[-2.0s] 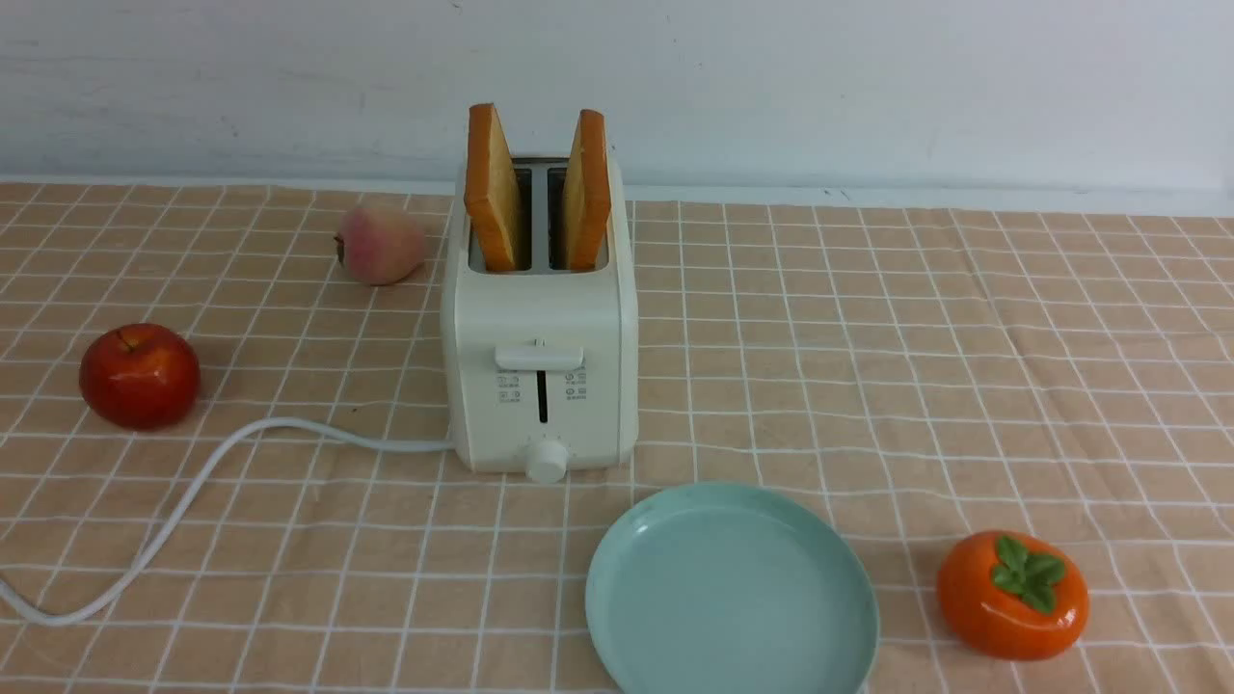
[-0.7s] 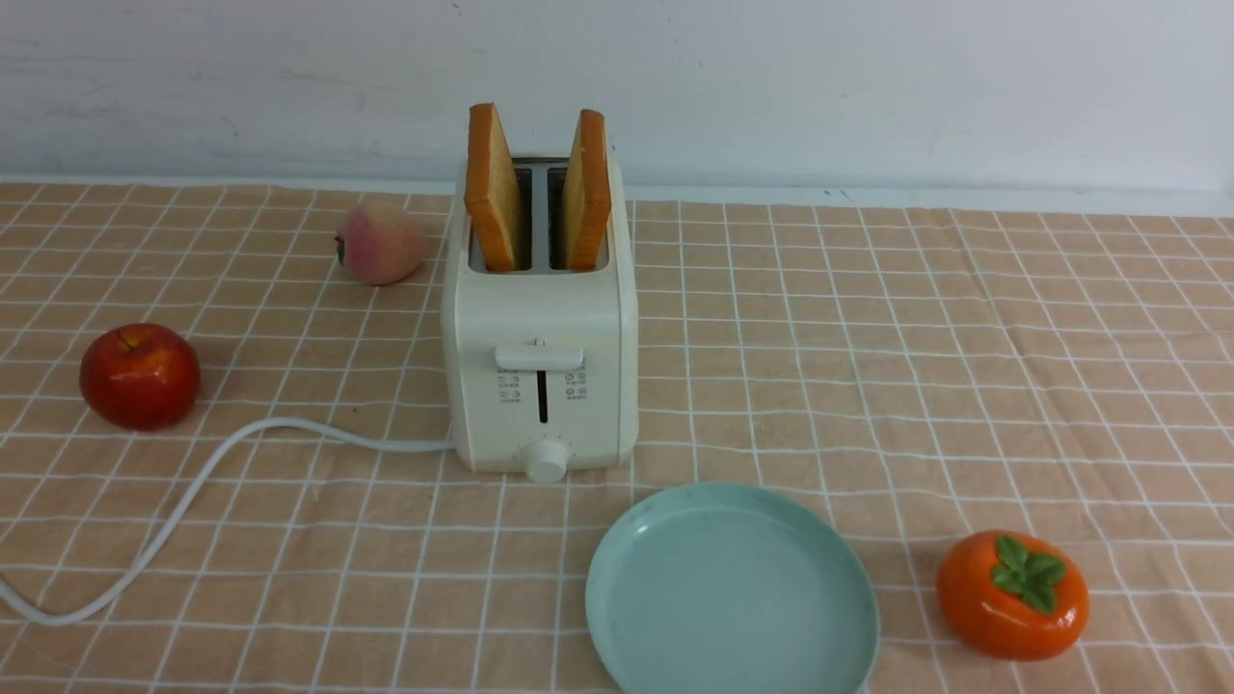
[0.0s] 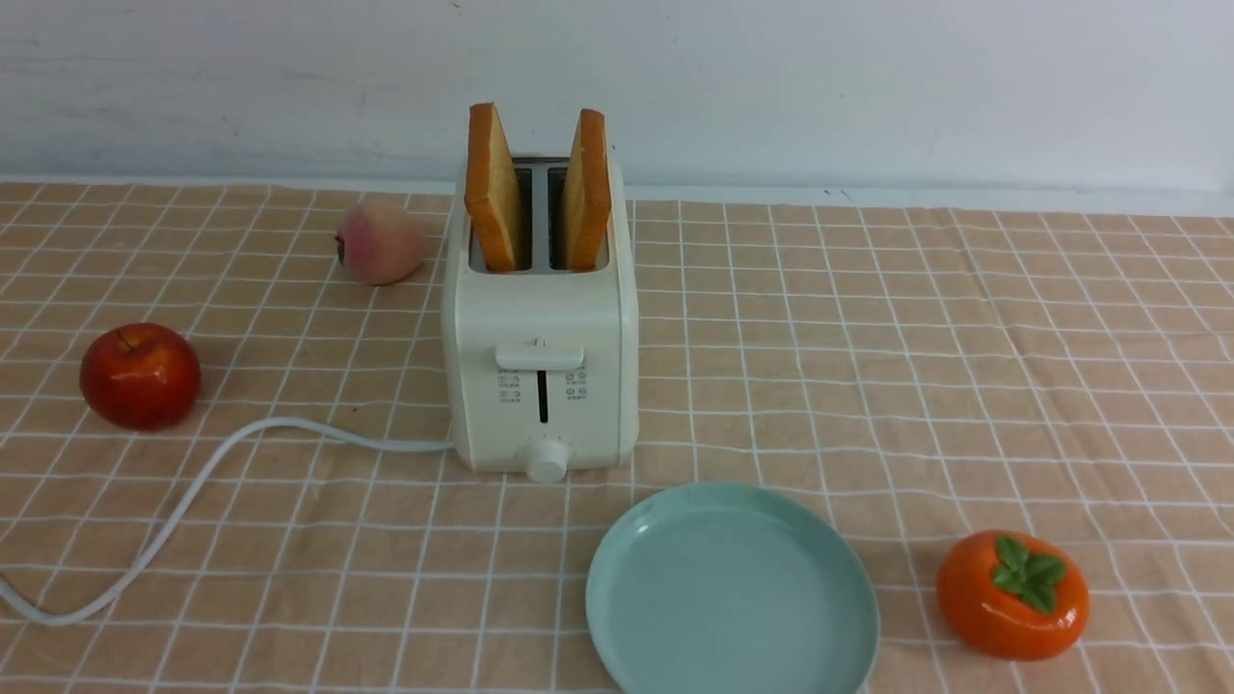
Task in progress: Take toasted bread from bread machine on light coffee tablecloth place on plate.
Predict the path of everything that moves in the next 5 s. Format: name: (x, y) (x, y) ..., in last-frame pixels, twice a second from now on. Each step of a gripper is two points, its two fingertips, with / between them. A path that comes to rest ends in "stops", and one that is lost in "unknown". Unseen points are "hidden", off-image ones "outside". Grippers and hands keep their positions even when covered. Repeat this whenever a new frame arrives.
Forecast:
toasted bread slice: (586, 199) (586, 199) (586, 199) (586, 199) (586, 199) (586, 199) (584, 147) (622, 299) (660, 452) (693, 576) (705, 584)
robot's left gripper: outside outside outside/(24, 298) (139, 550)/(192, 528) (245, 543)/(297, 530) (240, 541)/(292, 529) (234, 547)/(287, 535) (234, 547)/(286, 536) (230, 558)/(283, 547) (229, 560)/(282, 549) (268, 453)/(317, 442)
robot's right gripper: outside outside (1003, 256)/(1039, 272) (664, 194)/(690, 200) (634, 164)/(670, 165) (546, 172)/(617, 173) (586, 94)/(602, 95) outside (754, 387)/(769, 389) (697, 522)/(723, 527) (729, 398)/(812, 382)

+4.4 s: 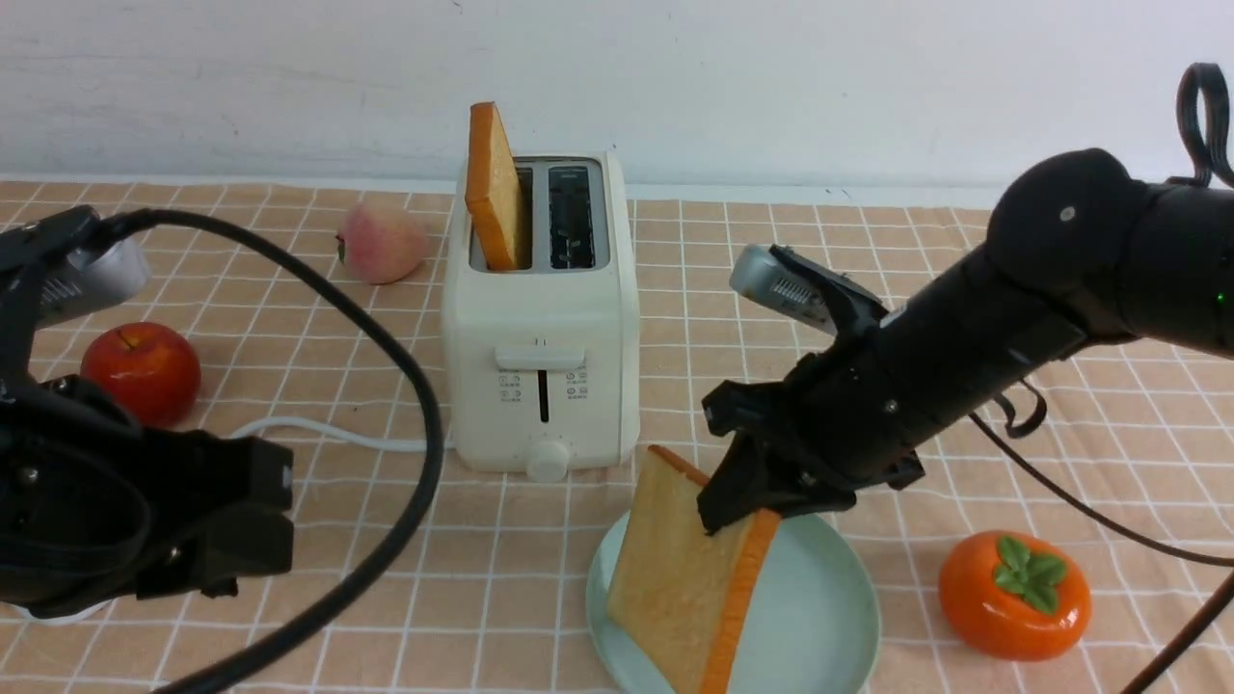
toasted bread slice: (690, 574) (703, 582) (715, 590) (727, 598) stops
toasted bread slice: (494, 197) (494, 197) (494, 197) (494, 197) (575, 303) (656, 410) (719, 500) (711, 524) (702, 548) (698, 561) (698, 561)
robot's left gripper: (230, 560)/(282, 548) (246, 512)/(297, 500) (347, 261)/(423, 253) (425, 168)/(501, 156) (473, 190)/(498, 186) outside (722, 509)/(736, 506) (696, 525)/(726, 516) (615, 569)/(708, 580) (340, 545)/(447, 551) outside
robot's right gripper: (698, 516)/(716, 519) (712, 472)/(794, 463) (802, 306)/(852, 290) (886, 247)/(948, 237) (903, 245)/(966, 232) (1033, 243)/(1103, 214) (1150, 191)/(1201, 168) (1133, 196)/(1174, 178) (1103, 205)/(1145, 188) (1159, 258)/(1213, 248) outside

